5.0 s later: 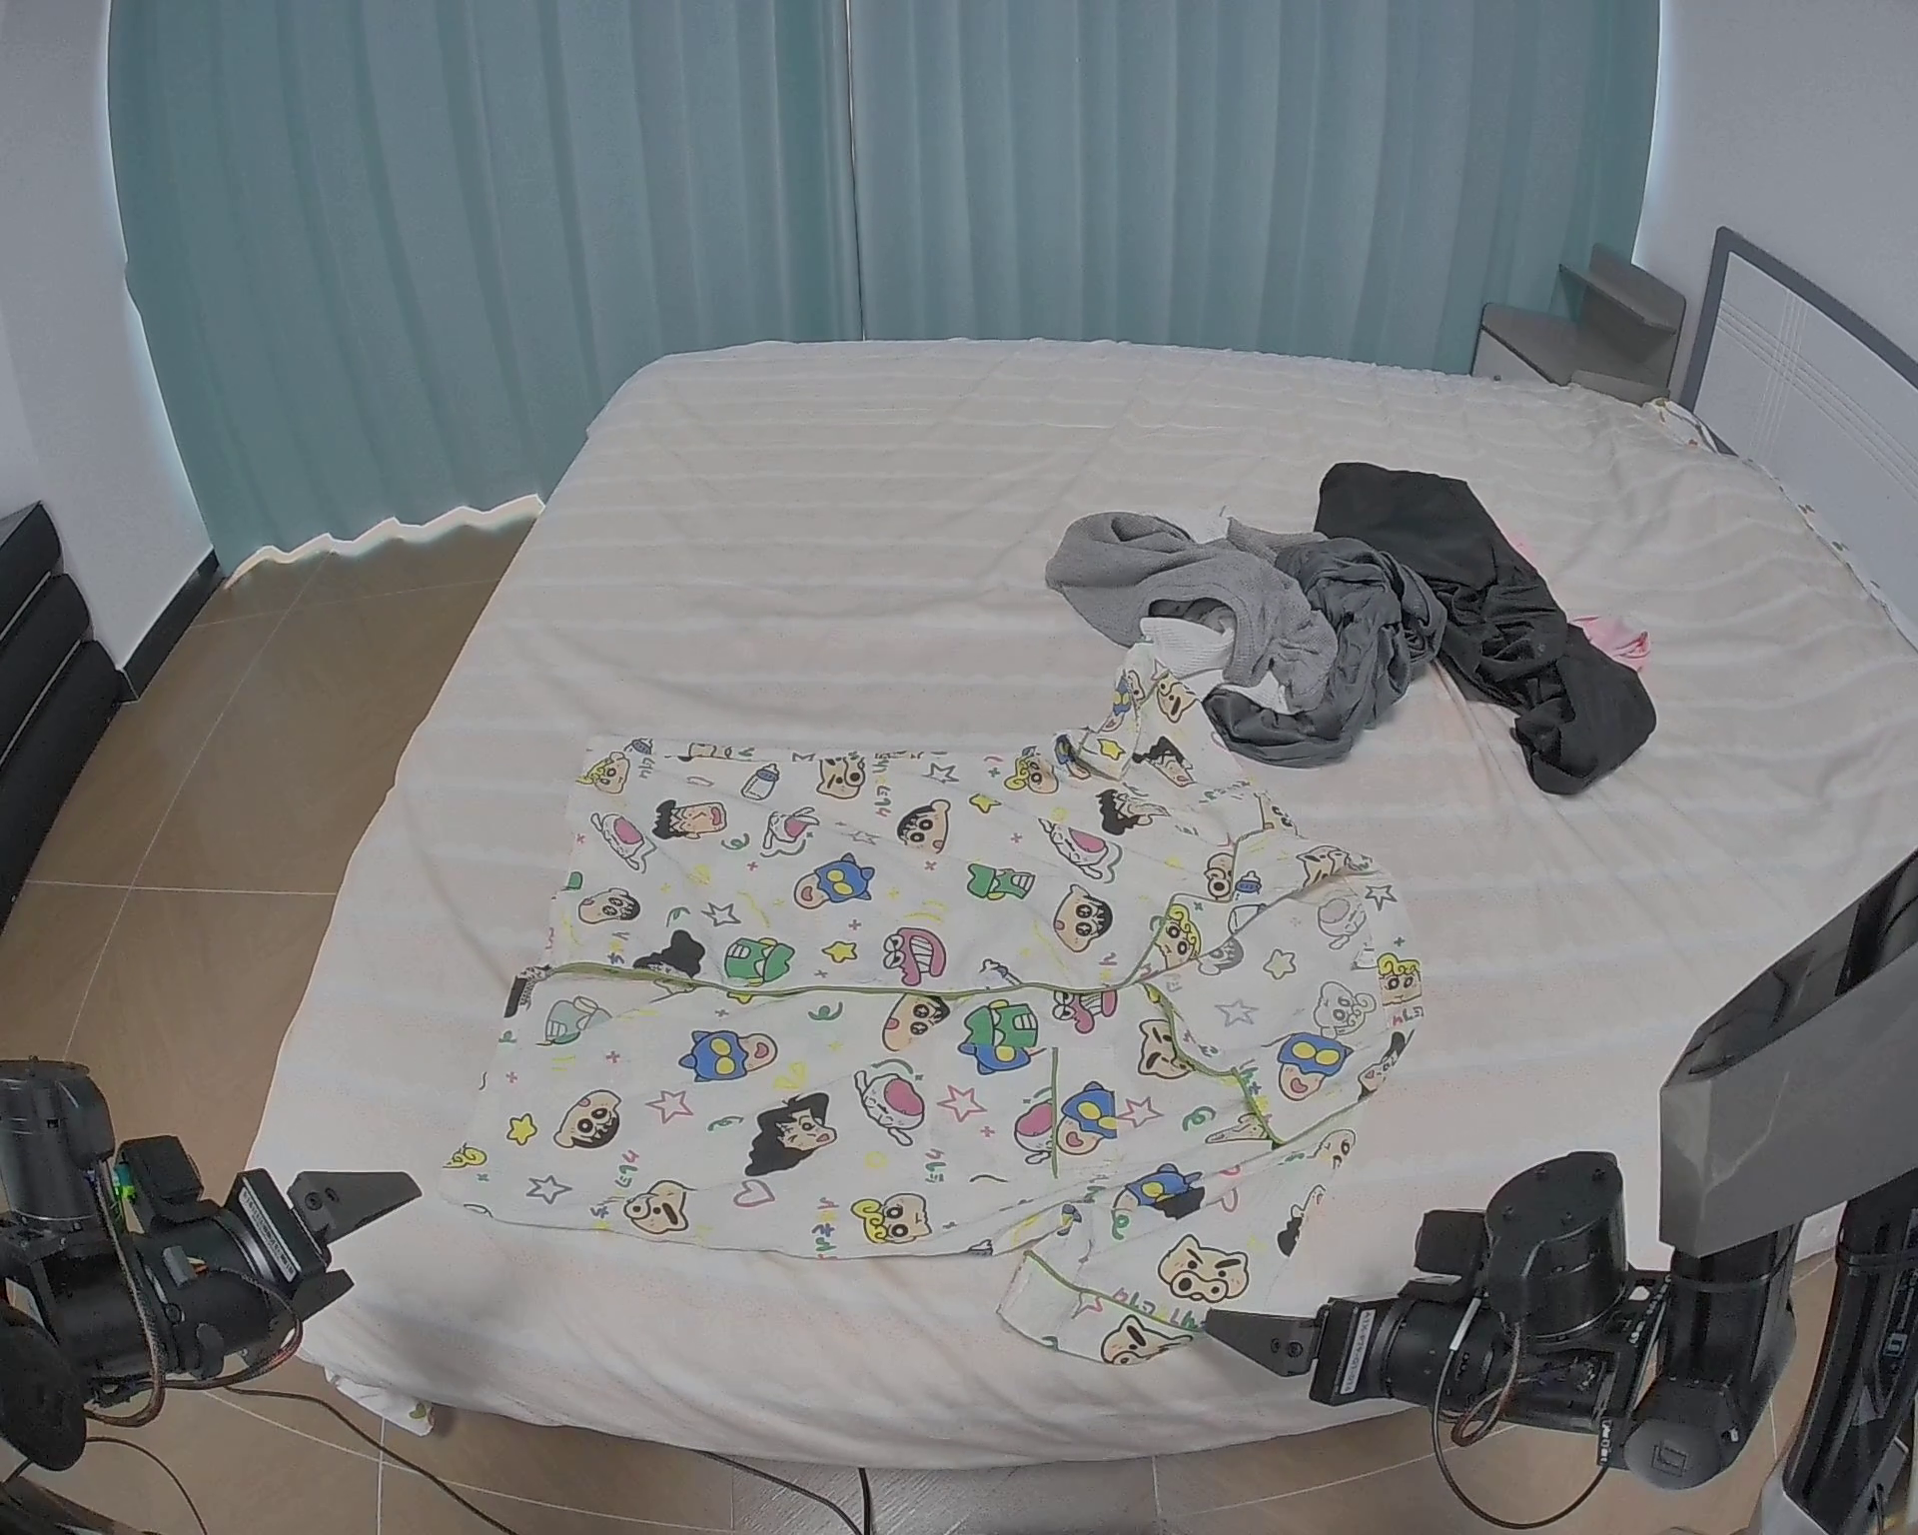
white cartoon-print pajama shirt: (953, 998) (953, 998) (956, 1001) (958, 1004) (961, 1009) (962, 1010) (962, 1010) (962, 1010) (961, 1045) (960, 1089) (958, 1156)
robot's right gripper: (1217, 1315)/(1334, 1306) (1156, 1300)/(1275, 1291) (1140, 1280)/(1206, 1276) (1220, 1298)/(1226, 1297) (1273, 1328)/(1279, 1328) (1261, 1360)/(1317, 1353) (1257, 1274)/(1374, 1276) (1312, 1126)/(1416, 1153) (1298, 1064)/(1401, 1101) (1253, 1031)/(1364, 1075) (1160, 885)/(1276, 958)

